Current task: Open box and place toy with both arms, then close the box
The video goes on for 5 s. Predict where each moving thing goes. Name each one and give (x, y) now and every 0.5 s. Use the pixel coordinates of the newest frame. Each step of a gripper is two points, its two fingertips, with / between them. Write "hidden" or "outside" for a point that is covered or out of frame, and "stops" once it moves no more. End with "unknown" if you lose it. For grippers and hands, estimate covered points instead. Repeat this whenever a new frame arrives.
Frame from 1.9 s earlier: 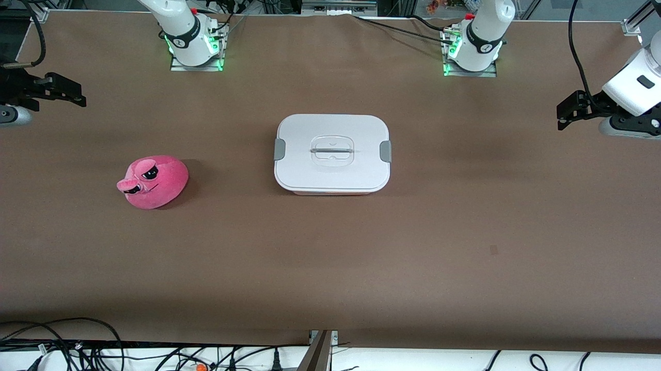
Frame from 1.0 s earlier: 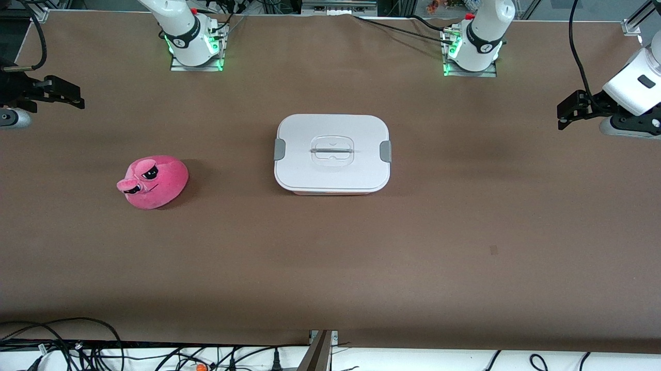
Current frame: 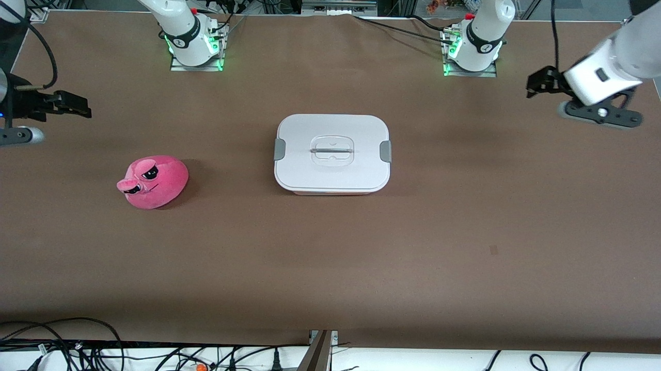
white box lid with grey clips: (333, 153) (333, 153) (333, 153) (333, 153) (333, 153) (335, 151) (339, 148) (413, 128) (499, 146) (519, 148) (537, 150)
pink plush toy: (155, 182) (155, 182) (155, 182) (155, 182) (155, 182) (159, 184) (164, 186) (171, 190) (206, 173) (245, 155) (283, 138)
robot's left gripper: (530, 93)/(571, 102) (458, 82)/(492, 100) (406, 113)/(426, 140) (367, 132)/(376, 164) (344, 149)/(347, 174) (332, 149)/(332, 152) (337, 141)/(337, 143) (406, 119)/(406, 121) (496, 140)/(496, 143) (536, 142)/(536, 144) (535, 144)/(534, 147)
robot's right gripper: (47, 117)/(88, 114) (61, 146)/(96, 135) (90, 167)/(115, 149) (108, 175)/(129, 155) (120, 181)/(139, 159) (133, 189)/(151, 168) (149, 184)/(153, 179) (154, 186)/(156, 185) (193, 169)/(194, 167) (263, 135)/(265, 133) (290, 127)/(292, 125)

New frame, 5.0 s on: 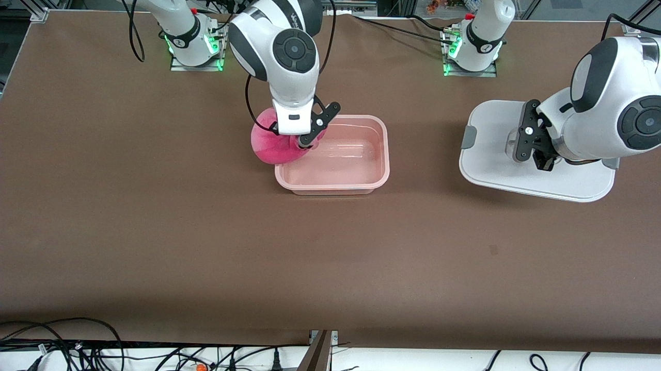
white box lid with grey clips: (538, 150) (525, 148) (512, 145) (451, 144) (373, 150) (340, 152) (335, 152) stops
pink plush toy: (282, 137) (305, 148) (328, 158) (338, 163) hidden hidden hidden hidden hidden hidden hidden
robot's left gripper: (535, 144)/(534, 147) (531, 144)/(530, 146) (521, 143)/(520, 145) (458, 134)/(458, 137) (358, 145)/(358, 147) (341, 148)/(340, 150) (337, 152)/(336, 155) (331, 144)/(331, 146) stops
robot's right gripper: (289, 126)/(291, 125) (306, 132)/(325, 119) (293, 119)/(324, 105) (176, 153)/(217, 148) (112, 156)/(153, 158) (61, 141)/(101, 144) (54, 126)/(93, 127) (55, 121)/(94, 120) (34, 109)/(75, 108) (36, 113)/(78, 113) (37, 114)/(79, 113)

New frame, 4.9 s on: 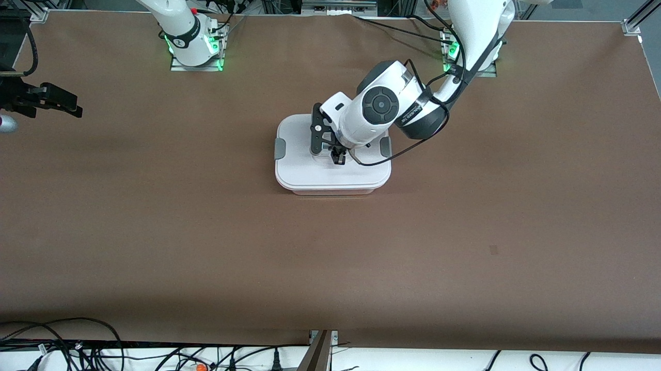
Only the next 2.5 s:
robot's left gripper: (333, 147)/(333, 149) (333, 146)/(333, 149) (336, 143)/(336, 152) (360, 124)/(362, 155) (407, 112)/(423, 145) (502, 121)/(539, 145)

